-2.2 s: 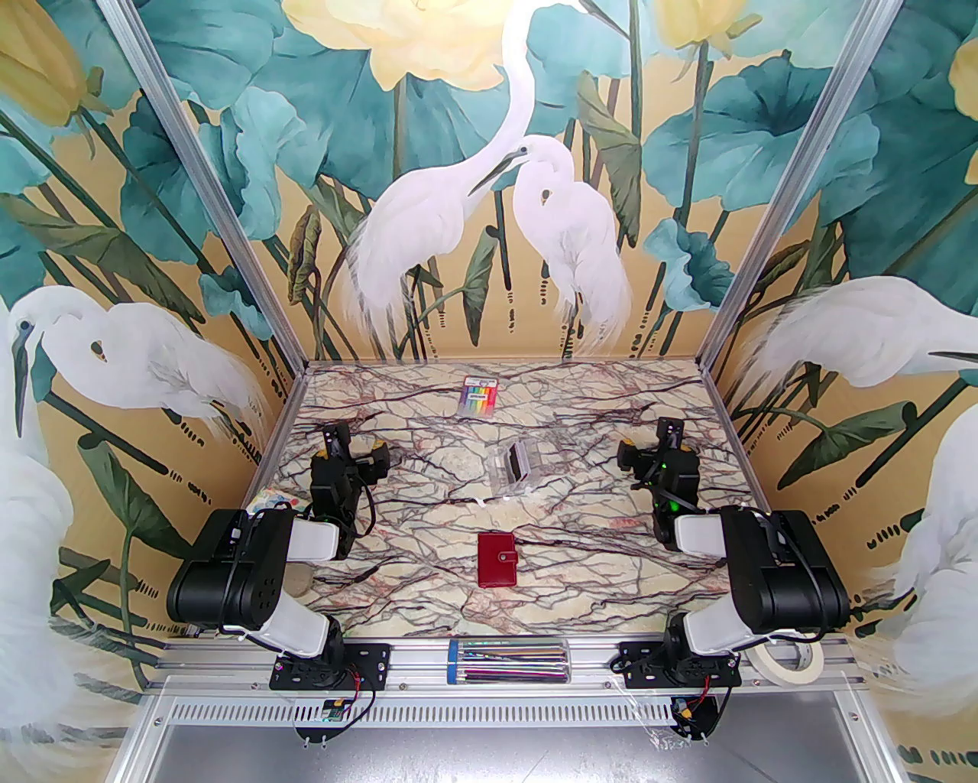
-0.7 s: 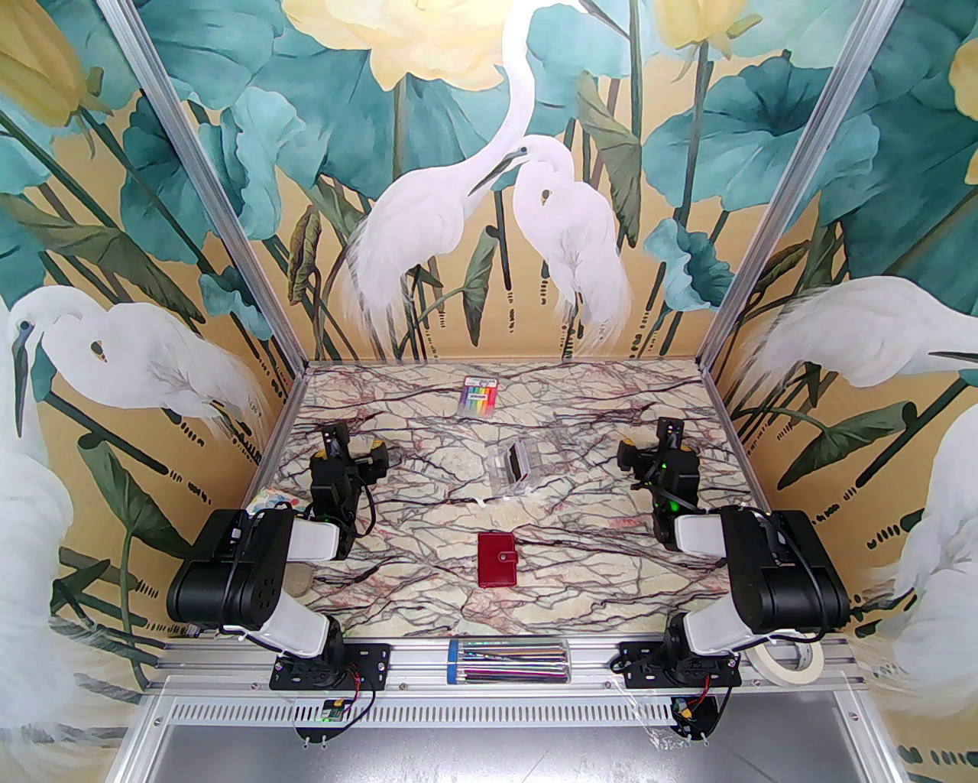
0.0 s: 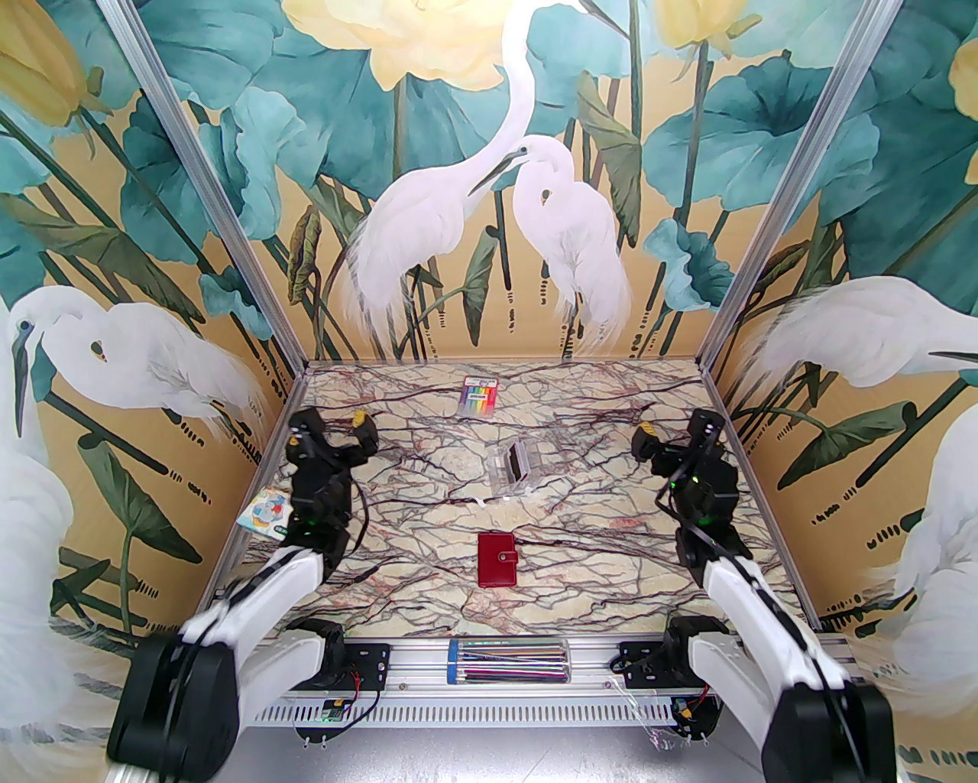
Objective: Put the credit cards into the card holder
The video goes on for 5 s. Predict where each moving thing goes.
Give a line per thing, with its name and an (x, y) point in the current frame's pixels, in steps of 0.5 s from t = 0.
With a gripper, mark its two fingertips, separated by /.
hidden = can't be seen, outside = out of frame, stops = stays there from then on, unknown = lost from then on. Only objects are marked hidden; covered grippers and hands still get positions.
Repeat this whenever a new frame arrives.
left gripper: (295, 439)/(362, 414) (369, 460)/(406, 454) (454, 508)/(458, 520) (476, 539)/(476, 548) (481, 540)/(481, 552) (484, 543)/(484, 555) stops
right gripper: (642, 424)/(715, 440) (634, 454)/(679, 457) (566, 502)/(575, 491) (509, 527)/(514, 517) (496, 546)/(500, 536) (496, 554)/(500, 543) (499, 558)/(502, 548) stops

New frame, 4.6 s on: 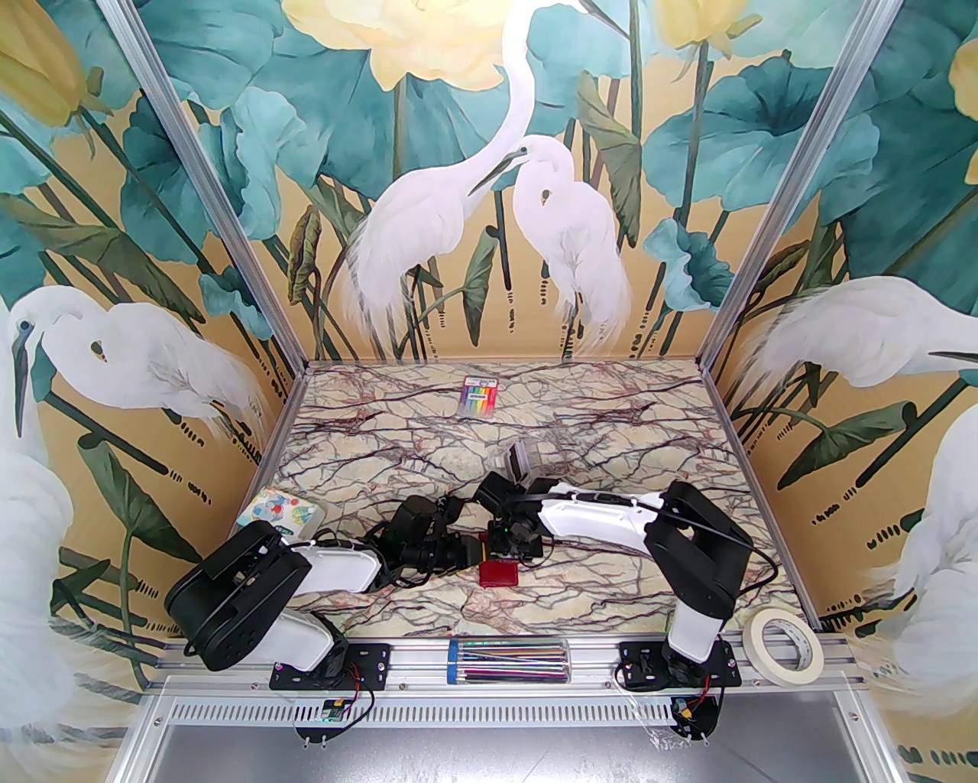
right gripper: (500, 558)/(501, 552) (500, 558)/(501, 552) (504, 555)/(506, 549) (509, 552)/(510, 546) (513, 549)/(515, 543) (517, 547)/(519, 541) (521, 546)/(522, 540) (524, 544)/(526, 538) (532, 549)/(533, 543) (539, 553)/(541, 547) (542, 552)/(545, 545)

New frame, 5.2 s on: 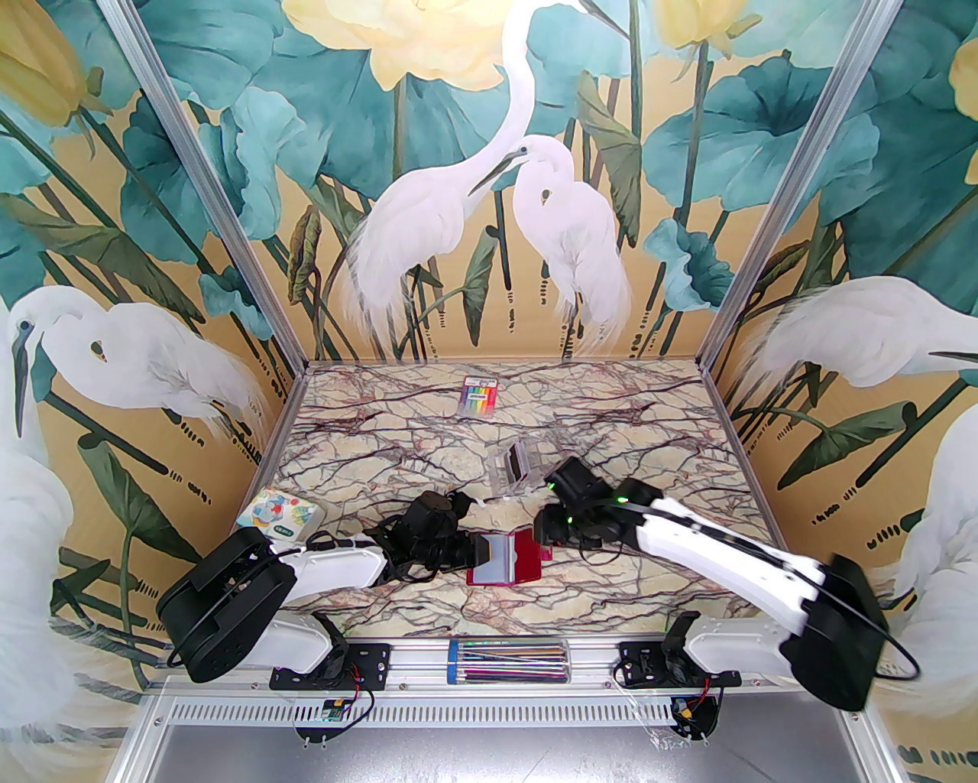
right gripper: (536, 541)/(539, 534) (512, 544)/(513, 537) (518, 558)/(520, 551) (518, 560)/(520, 552) (518, 560)/(520, 552) (514, 553)/(516, 546) (512, 503)/(516, 497) (510, 450)/(516, 446) (505, 456)/(514, 453) stops

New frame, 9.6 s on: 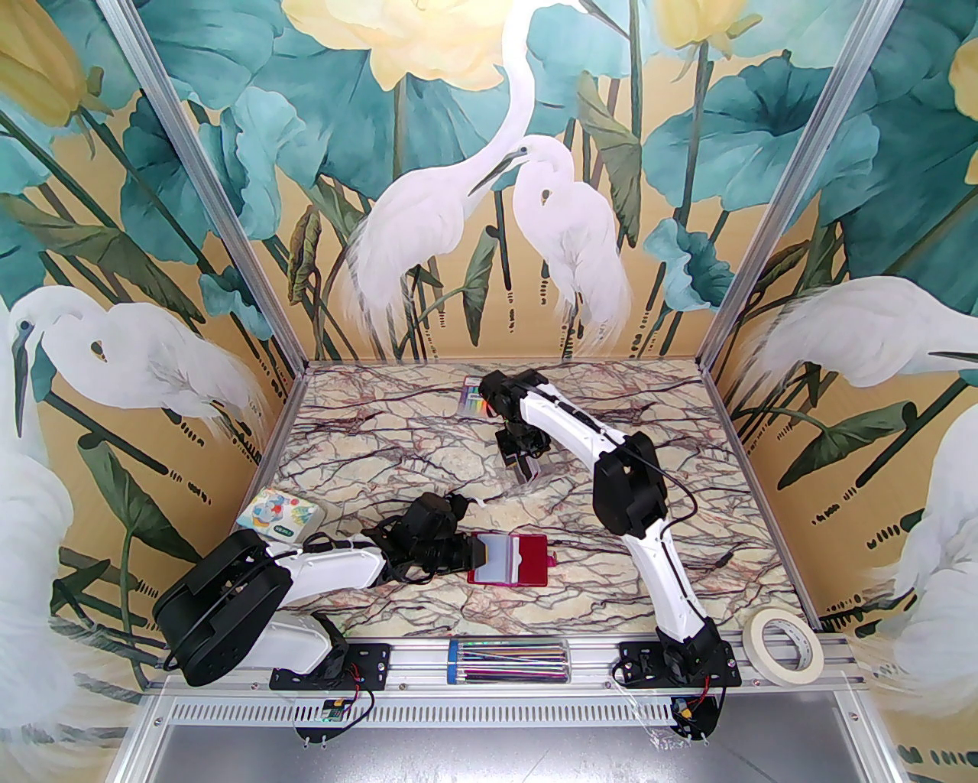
right gripper: (509, 463)/(521, 460) (511, 463)/(521, 460) (513, 463)/(521, 460) (518, 462)/(525, 459) (519, 461)/(527, 457) (521, 460)/(529, 457) (523, 460)/(531, 457) (524, 461)/(532, 458) (525, 462)/(533, 459) (529, 461)/(537, 458) (533, 458)/(540, 455)

